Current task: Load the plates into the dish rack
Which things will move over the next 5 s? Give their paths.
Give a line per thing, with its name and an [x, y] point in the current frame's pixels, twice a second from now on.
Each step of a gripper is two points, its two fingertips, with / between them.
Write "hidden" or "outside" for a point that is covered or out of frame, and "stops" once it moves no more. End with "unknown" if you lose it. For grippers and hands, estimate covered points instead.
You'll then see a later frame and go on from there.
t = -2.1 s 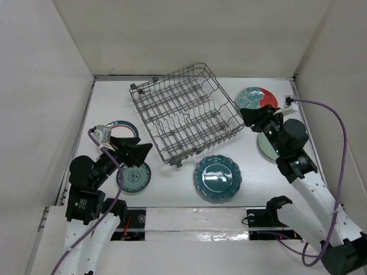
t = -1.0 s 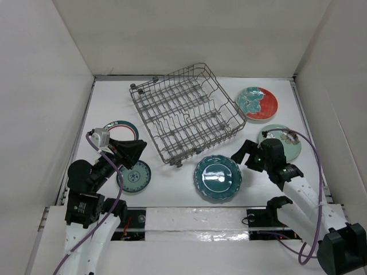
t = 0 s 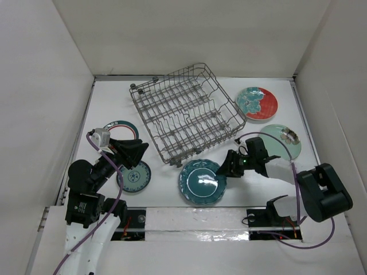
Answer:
dark teal scalloped plate: [202, 182] [198, 183] [189, 189] [195, 126] [218, 72] [218, 89] [214, 92] stops
robot's right gripper: [216, 174]/[221, 176] [214, 176]/[214, 176] [205, 177]/[205, 177] [213, 109]/[213, 109] [230, 71]/[230, 71] [228, 84]/[228, 84] [221, 87]/[221, 87] [218, 90]/[220, 90] [215, 86]/[227, 86] [185, 130]/[185, 130] [157, 175]/[163, 175]

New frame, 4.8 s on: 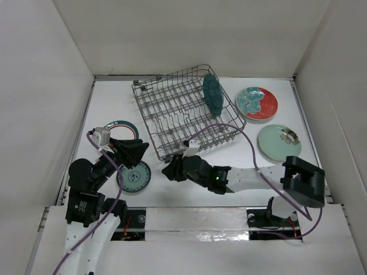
small blue patterned plate: [134, 176] [134, 176] [132, 178] [155, 152] [183, 119] hidden [200, 100] [202, 101] stops
robot's left gripper: [142, 139]/[148, 142] [141, 140]/[147, 143] [141, 140]/[147, 143] [141, 140]/[147, 143] [141, 140]/[147, 143] [138, 139]/[151, 146] [141, 142]/[152, 146] [144, 143]/[153, 144] [147, 138]/[154, 137] [127, 135]/[129, 129] [114, 149]/[117, 135]
robot's right gripper: [162, 169]/[168, 169] [149, 179]/[155, 180] [148, 179]/[148, 179] [164, 186]/[164, 186] [199, 123]/[199, 123] [213, 91]/[213, 91] [209, 96]/[209, 96] [204, 101]/[209, 100] [198, 101]/[214, 98] [210, 118]/[211, 117] [201, 121]/[208, 119]

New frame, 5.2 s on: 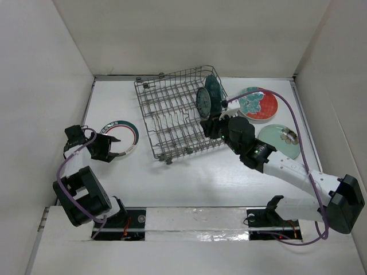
white plate with green and red rim: [119, 139] [119, 139] [119, 139] [119, 139] [119, 138] [120, 136] [121, 129] [117, 111] [122, 99] [131, 112] [148, 116]
robot's left gripper: [117, 152]/[119, 140] [120, 155]/[121, 143] [122, 158]/[123, 146] [125, 161]/[125, 149] [124, 157]/[124, 149] [124, 150]/[124, 147] [121, 144]/[121, 142] [110, 127]/[111, 126] [117, 122]/[118, 121] [125, 134]/[127, 133] [139, 136]/[141, 136]
robot's right gripper: [201, 121]/[207, 119] [201, 121]/[208, 119] [201, 121]/[208, 119] [201, 121]/[207, 119] [200, 123]/[206, 121] [199, 123]/[206, 121] [198, 124]/[205, 122] [197, 123]/[204, 121] [183, 130]/[198, 122] [166, 117]/[180, 109] [159, 113]/[169, 105]

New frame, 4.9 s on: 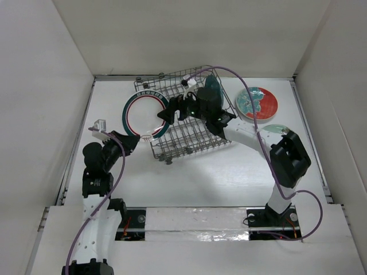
white plate with green and red rim: [147, 115] [154, 120] [186, 77] hidden hidden hidden [192, 102] stops
light green flower plate: [279, 143] [279, 143] [279, 143] [279, 143] [279, 143] [279, 143] [279, 143] [279, 143] [279, 143] [280, 136] [283, 120]
robot's left gripper: [137, 136]/[138, 135] [138, 138]/[144, 136] [136, 137]/[148, 138] [138, 140]/[148, 141] [138, 140]/[149, 141] [138, 140]/[149, 141] [138, 140]/[148, 142] [144, 145]/[153, 147] [148, 148]/[157, 152] stops
robot's right gripper: [158, 114]/[169, 106] [172, 112]/[172, 112] [200, 77]/[200, 77] [203, 92]/[203, 92] [201, 91]/[201, 91] [193, 98]/[200, 96] [222, 90]/[222, 90] [297, 139]/[302, 150] [298, 149]/[300, 162] [289, 151]/[289, 151] [297, 141]/[297, 141]

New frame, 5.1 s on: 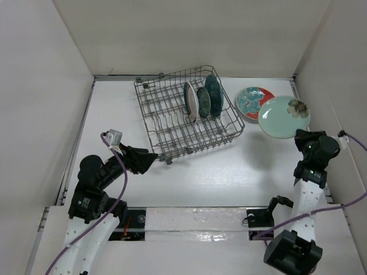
light green flower plate: [284, 117] [194, 82] [183, 92] [183, 100] hidden [180, 106] stops
red and teal plate: [257, 104] [257, 104] [257, 104] [257, 104] [257, 104] [257, 104] [257, 104] [257, 103] [256, 103] [251, 97] [217, 68]
robot's right gripper: [297, 129]/[297, 129] [217, 77]/[217, 77] [194, 79]/[194, 79] [190, 91]/[190, 91] [182, 96]/[183, 96] [177, 102]/[185, 100] [244, 81]/[244, 81] [270, 113]/[275, 124] [261, 112]/[261, 115] [268, 113]/[268, 114] [224, 69]/[225, 70]

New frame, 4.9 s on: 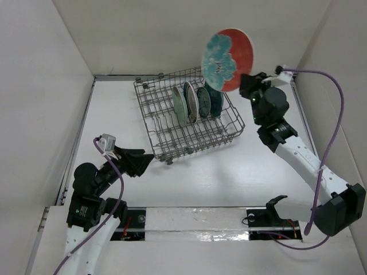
red and teal plate: [228, 60] [177, 100] [167, 107] hidden hidden hidden [152, 111] [148, 117] stops
robot's left gripper: [144, 150]/[153, 154] [143, 153]/[152, 157] [144, 154]/[152, 158] [145, 154]/[152, 158] [145, 155]/[153, 159] [145, 154]/[153, 158] [145, 154]/[154, 157] [146, 152]/[155, 155] [144, 152]/[154, 156] [133, 151]/[144, 163] [135, 152]/[146, 163]
robot's right gripper: [242, 73]/[243, 74] [176, 82]/[176, 82] [171, 86]/[172, 86] [160, 96]/[161, 96] [155, 104]/[162, 101] [158, 100]/[169, 97] [164, 91]/[178, 89] [195, 101]/[195, 101] [175, 116]/[189, 111] [137, 126]/[152, 114] [135, 125]/[149, 115]

